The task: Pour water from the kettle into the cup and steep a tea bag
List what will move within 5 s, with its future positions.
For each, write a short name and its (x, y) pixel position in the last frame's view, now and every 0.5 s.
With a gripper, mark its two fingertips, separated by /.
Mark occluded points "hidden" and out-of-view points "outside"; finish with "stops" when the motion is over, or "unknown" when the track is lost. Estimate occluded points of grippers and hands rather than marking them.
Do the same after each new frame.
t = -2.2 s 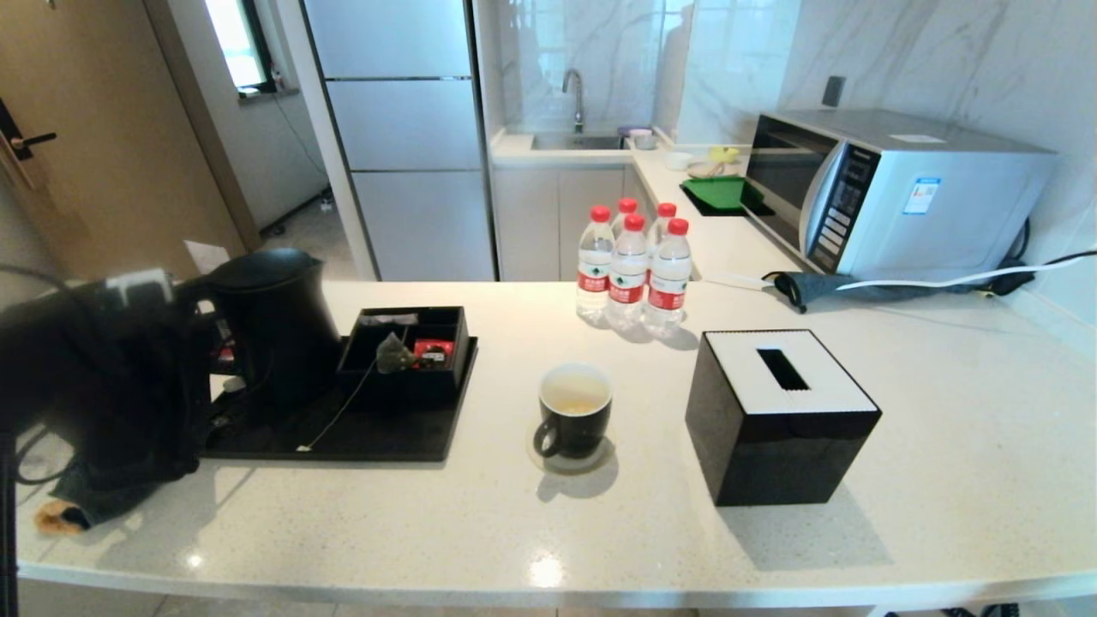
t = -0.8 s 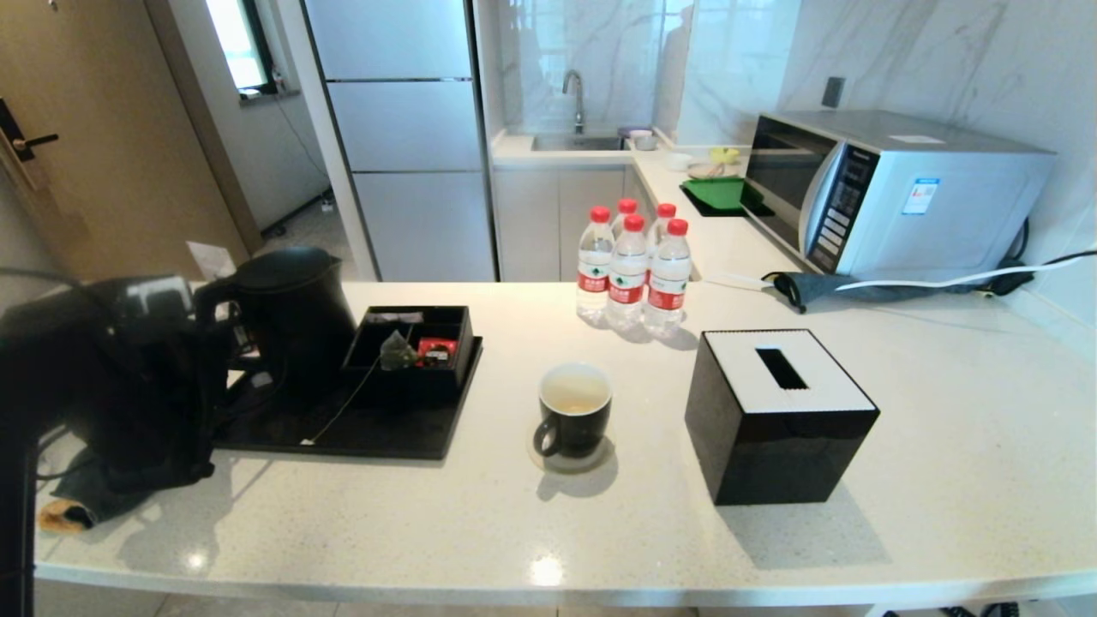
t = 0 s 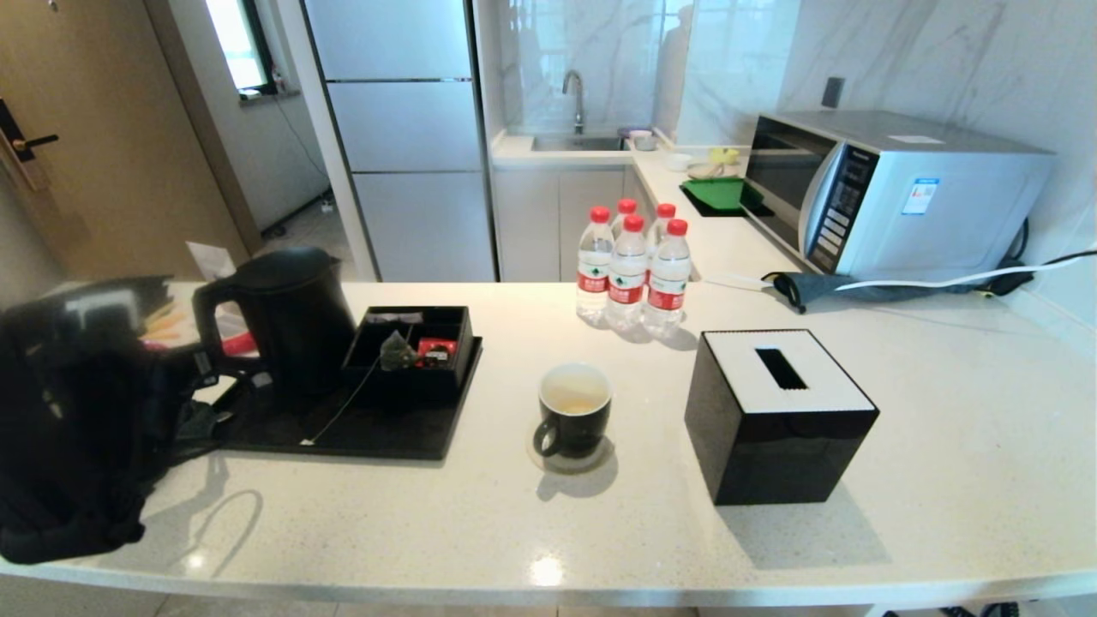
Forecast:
robot's left gripper: (115, 356)/(210, 332) (83, 408)/(166, 387) (118, 401)/(121, 400) (202, 390)/(205, 390) (255, 383)/(257, 383) (262, 345)/(265, 345) (224, 360)/(227, 361) (273, 341)/(275, 342) (309, 349)/(311, 350) (331, 343)/(333, 343) (363, 333)/(374, 329)

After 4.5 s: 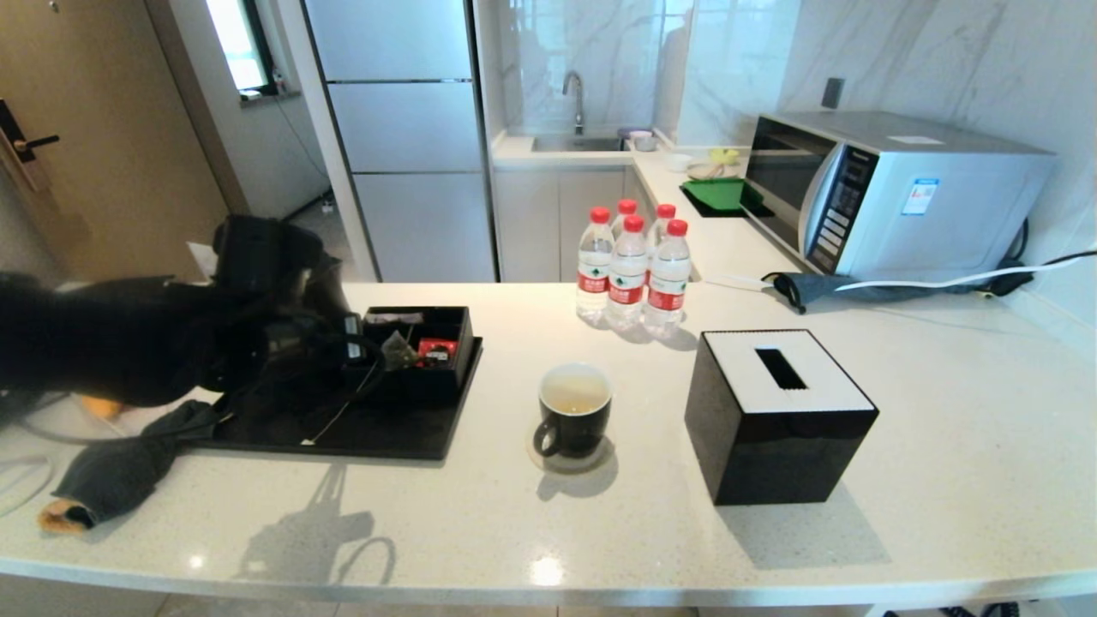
pyramid tea bag: (396, 353) (396, 353) (396, 353) (396, 353) (396, 353) (396, 355) (398, 355) (393, 349) (385, 330) (362, 308) (335, 283)
robot's left gripper: (333, 342)/(335, 342) (362, 335)/(377, 330) (345, 339)/(400, 326) (346, 344)/(412, 327) (356, 356)/(424, 337) (363, 361)/(419, 347) (391, 356)/(393, 355) (387, 352)/(389, 351) (379, 335)/(381, 335) (353, 315)/(356, 315) (319, 287)/(322, 286)

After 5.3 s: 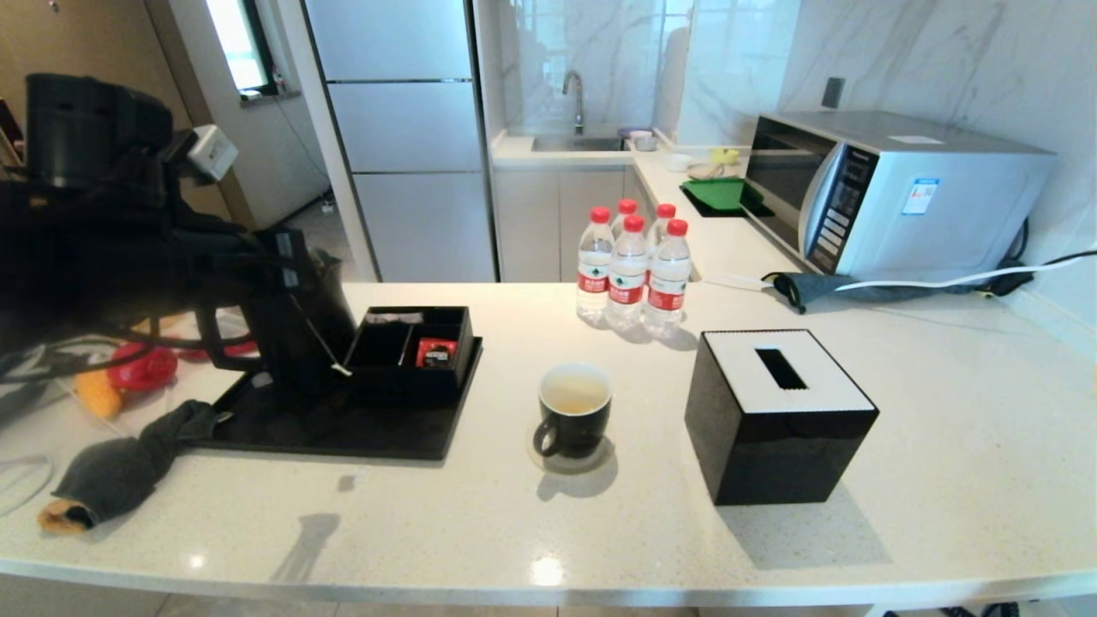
pyramid tea bag: (321, 269) (377, 269) (433, 269) (487, 263) (527, 232) (549, 228) (570, 210) (589, 207) (600, 212) (608, 207) (612, 188)
robot's left gripper: (307, 269)/(309, 269) (348, 263)/(350, 263) (426, 271)/(429, 271) (479, 266)/(481, 266) (522, 228)/(524, 228) (543, 236)/(545, 236) (556, 207)/(559, 207) (585, 209)/(588, 209) (592, 211)/(595, 211) (598, 203)/(601, 203) (601, 185)/(604, 185)
robot's right gripper: outside outside outside outside outside outside (1046, 506)/(1048, 505) (854, 384)/(855, 382) (699, 376)/(714, 348) (634, 383)/(664, 325) (571, 382)/(615, 314)

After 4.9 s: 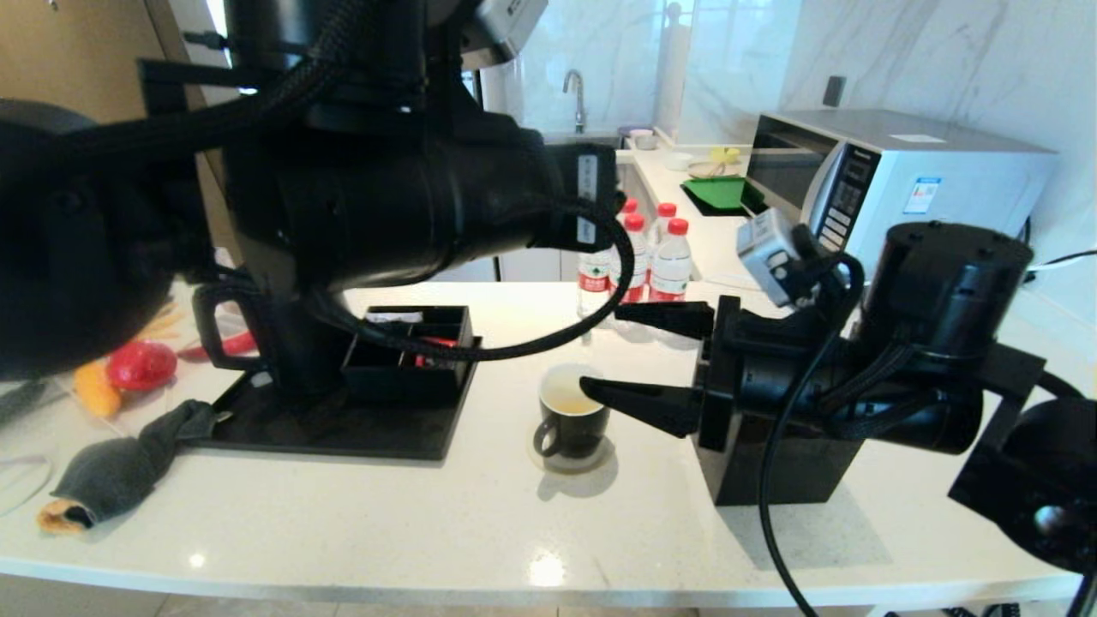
robot's right gripper: (577, 380)/(620, 312) (536, 394)/(586, 324) (515, 383)/(569, 322) (511, 372)/(567, 322) (510, 382)/(566, 331) (504, 360)/(562, 311) (505, 352)/(563, 303) (506, 351)/(565, 301) (517, 350)/(558, 313) (539, 334)/(540, 333) (539, 332)/(540, 331)

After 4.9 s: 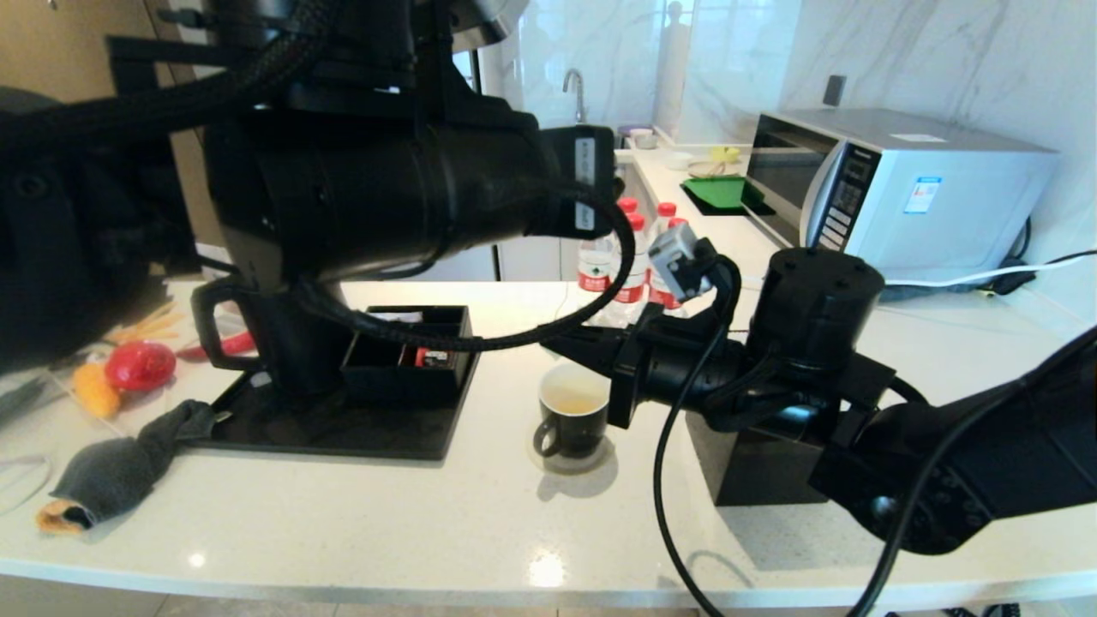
pyramid tea bag: (610, 178) (604, 191) (586, 237) (563, 277) (558, 300) (552, 395) (557, 415) (566, 413) (570, 404) (574, 370) (572, 365)
robot's left gripper: (598, 174)/(601, 174) (592, 185)/(595, 185) (581, 240)/(584, 240) (561, 293)/(564, 293) (550, 309)/(565, 312) (512, 311)/(585, 326) (462, 321)/(551, 338) (418, 345)/(514, 364) (360, 389)/(460, 412) (321, 396)/(424, 412) (306, 394)/(397, 403)
robot's right gripper: (539, 332)/(540, 331) (541, 327)/(542, 326) (546, 322)/(547, 321) (547, 321)/(548, 320) (547, 322)/(548, 321) (551, 320)/(553, 319) (579, 312)/(580, 311) (580, 284)/(582, 283) (585, 263)/(586, 263) (579, 243)/(580, 243) (578, 244)/(579, 243)

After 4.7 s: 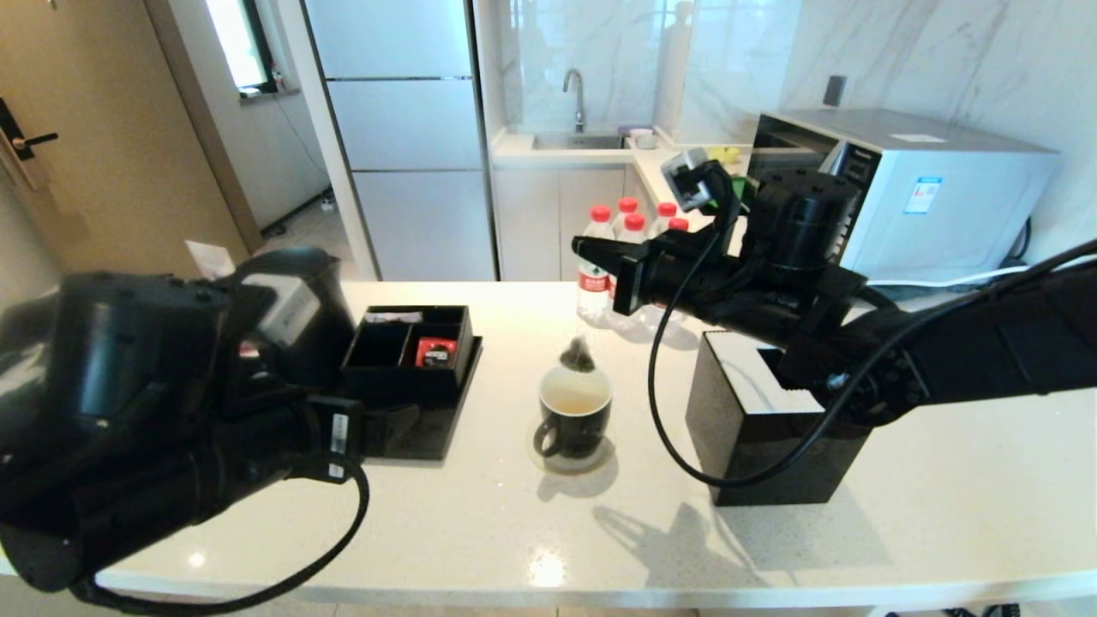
pyramid tea bag: (576, 357) (570, 369) (565, 382) (576, 371) (576, 368) (574, 375) (570, 384) (566, 384) (568, 391) stops
robot's left gripper: (309, 395)/(412, 408) (319, 396)/(386, 403) (348, 420)/(351, 420) (331, 430)/(334, 430) (266, 463)/(269, 462) (119, 550)/(122, 549) (46, 594)/(50, 593) outside outside outside outside
robot's right gripper: (578, 242)/(580, 242) (578, 245)/(579, 244) (575, 253)/(576, 253) (574, 257)/(575, 256) (572, 260)/(573, 259) (571, 258)/(573, 257) (569, 258)/(570, 257) (569, 256)/(570, 256) (570, 266)/(571, 265) (576, 297)/(577, 296) (581, 324)/(582, 323)

